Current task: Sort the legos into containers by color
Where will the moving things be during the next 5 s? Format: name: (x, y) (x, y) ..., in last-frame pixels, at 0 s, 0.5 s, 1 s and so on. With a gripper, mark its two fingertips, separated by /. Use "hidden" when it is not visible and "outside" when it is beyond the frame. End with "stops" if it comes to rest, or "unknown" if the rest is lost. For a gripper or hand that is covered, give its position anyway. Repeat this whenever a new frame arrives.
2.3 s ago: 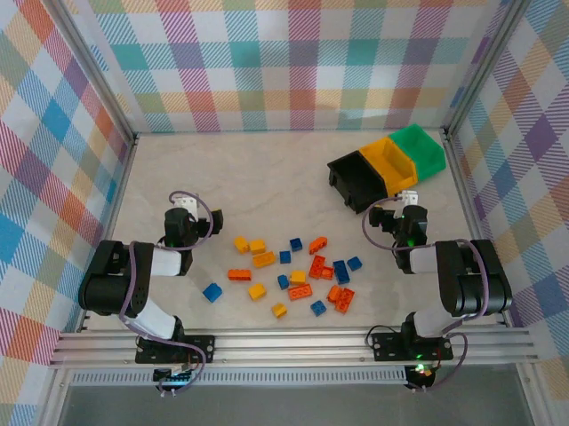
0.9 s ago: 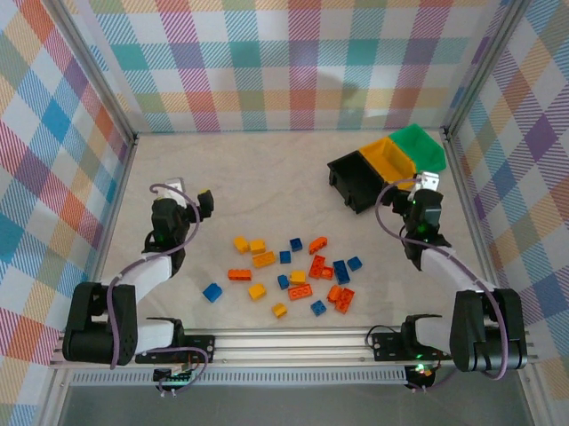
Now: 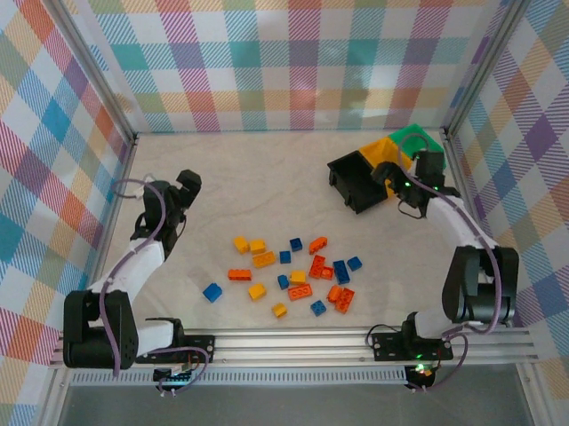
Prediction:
joined black, yellow and green bins: (387, 167) (387, 167) (374, 172) (366, 176) (364, 177) (346, 181) (315, 189) (296, 194) (289, 194) stops
robot's left gripper: (178, 200)/(192, 176) (220, 202)/(239, 186) (222, 207)/(240, 192) (279, 189)/(297, 180) (304, 190)/(318, 187) (292, 187)/(294, 186) (254, 194)/(255, 194) (229, 198)/(231, 198) (229, 196)/(231, 196) (219, 188)/(248, 183) (237, 217)/(261, 204)
robot's right gripper: (377, 174)/(400, 190) (331, 175)/(358, 183) (295, 181)/(320, 188) (332, 174)/(361, 185) (352, 192)/(380, 205) (356, 191)/(384, 205) (357, 189)/(384, 203) (356, 187)/(383, 201) (354, 189)/(381, 203) (349, 198)/(375, 210) (343, 230)/(368, 237)

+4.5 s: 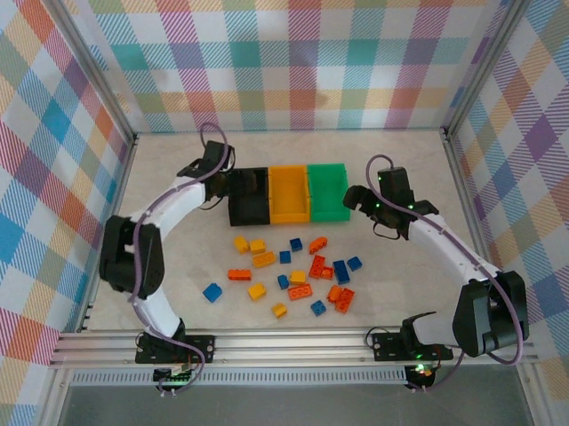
small blue lego brick: (354, 264) (354, 264) (354, 264) (354, 264) (354, 264) (354, 264) (355, 264) (357, 264) (357, 256) hidden (329, 204)
robot's left gripper: (219, 187)/(248, 182) (238, 218)/(261, 205) (234, 220)/(257, 207) (230, 221)/(252, 208) (229, 222)/(252, 209) (230, 228)/(254, 214) (231, 229)/(254, 215) (231, 229)/(253, 215) (230, 228)/(252, 214) (220, 235)/(244, 220) (200, 248)/(226, 231)
robot's right gripper: (349, 199)/(375, 211) (343, 230)/(368, 237) (338, 191)/(362, 201) (327, 191)/(349, 200) (331, 196)/(354, 204) (345, 247)/(363, 252) (347, 261)/(365, 264) (349, 264)/(366, 266) (350, 260)/(362, 261) (325, 192)/(337, 194) (312, 178)/(334, 182)

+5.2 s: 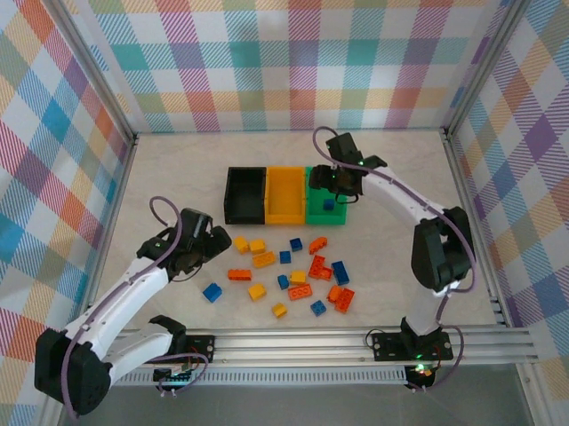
blue lego brick: (212, 292) (212, 294) (216, 303) (220, 310) (220, 312) (220, 311) (247, 276) (293, 218) (321, 197) (323, 204) (323, 206)
robot's left gripper: (197, 257)/(222, 240) (204, 291)/(228, 277) (197, 296)/(224, 281) (200, 299)/(228, 286) (207, 321)/(229, 314) (213, 307)/(227, 303) (229, 287)/(238, 284) (298, 200)/(308, 198) (309, 185)/(329, 182) (285, 194)/(316, 190) (236, 241)/(267, 234)
robot's right gripper: (315, 182)/(336, 186) (320, 197)/(341, 201) (322, 198)/(343, 203) (323, 201)/(344, 205) (325, 201)/(346, 206) (327, 201)/(348, 206) (337, 201)/(358, 207) (346, 207)/(367, 216) (347, 207)/(368, 216) (334, 213)/(355, 219) (309, 244)/(332, 243)

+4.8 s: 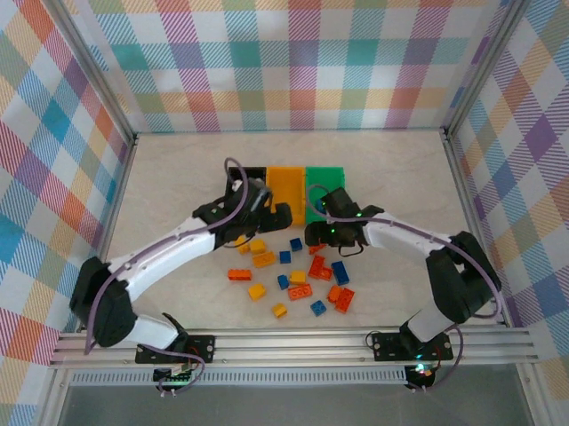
long orange lego brick: (317, 245) (317, 245) (319, 248) (324, 247) hidden hidden (288, 203) stops
robot's left gripper: (253, 220)/(284, 214) (227, 249)/(257, 241) (222, 251)/(251, 242) (222, 251)/(251, 242) (221, 252)/(251, 243) (220, 259)/(250, 251) (223, 256)/(247, 248) (228, 242)/(245, 232) (230, 243)/(240, 237) (229, 250)/(238, 245) (230, 212)/(238, 208)
robot's right gripper: (311, 238)/(335, 238) (309, 239)/(331, 242) (312, 245)/(329, 248) (317, 244)/(332, 246) (305, 222)/(319, 221) (280, 195)/(296, 193) (282, 196)/(303, 193) (297, 208)/(318, 207) (302, 208)/(323, 208) (303, 207)/(324, 207) (312, 209)/(333, 210)

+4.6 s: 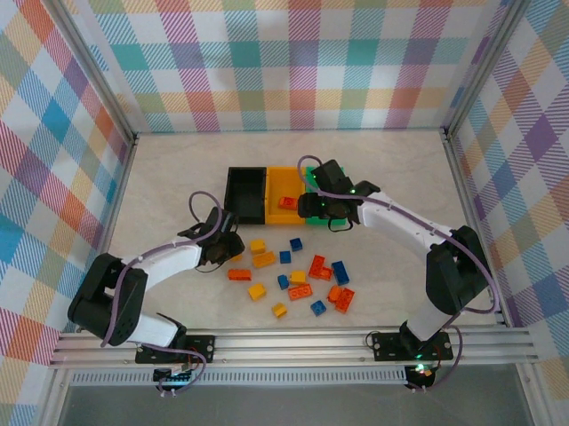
small yellow lego brick: (236, 255) (241, 232) (247, 209) (248, 199) stops
long orange lego brick: (317, 266) (317, 266) (317, 266) (316, 266) (316, 267) (315, 263) (309, 243) (299, 215) (290, 202) (287, 208) (285, 210)
robot's left gripper: (229, 250)/(237, 246) (233, 201)/(241, 197) (236, 194)/(252, 189) (231, 217)/(261, 208) (223, 248)/(251, 236) (222, 249)/(249, 237) (221, 248)/(248, 237) (216, 253)/(245, 241) (211, 260)/(241, 248) (220, 269)/(249, 263) (221, 273)/(252, 274)
robot's right gripper: (304, 207)/(325, 208) (312, 210)/(333, 211) (316, 212)/(339, 214) (309, 232)/(330, 232) (307, 258)/(327, 257) (308, 262)/(325, 261) (308, 252)/(318, 252) (287, 196)/(297, 196) (276, 187)/(295, 185) (289, 197)/(309, 196) (299, 211)/(319, 211)

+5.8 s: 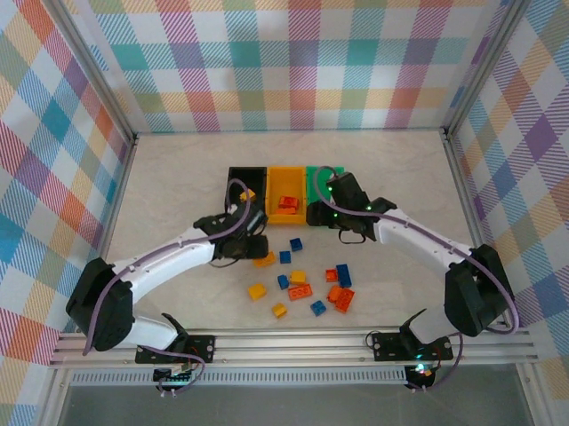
small yellow lego brick: (257, 291) (257, 291) (257, 291) (257, 291) (257, 291) (257, 292) hidden hidden hidden hidden (242, 191)
robot's left gripper: (240, 249)/(260, 248) (273, 197)/(291, 196) (268, 200)/(297, 200) (245, 267)/(276, 272) (247, 286)/(269, 290) (251, 290)/(265, 293) (240, 238)/(254, 237) (241, 190)/(254, 187) (238, 186)/(263, 180) (242, 228)/(270, 224) (249, 248)/(272, 243)
robot's right gripper: (311, 214)/(332, 215) (319, 222)/(340, 224) (322, 220)/(344, 223) (320, 224)/(342, 227) (320, 224)/(342, 227) (320, 224)/(342, 227) (320, 224)/(342, 226) (323, 222)/(344, 225) (324, 220)/(347, 224) (325, 224)/(347, 227) (325, 225)/(347, 228)

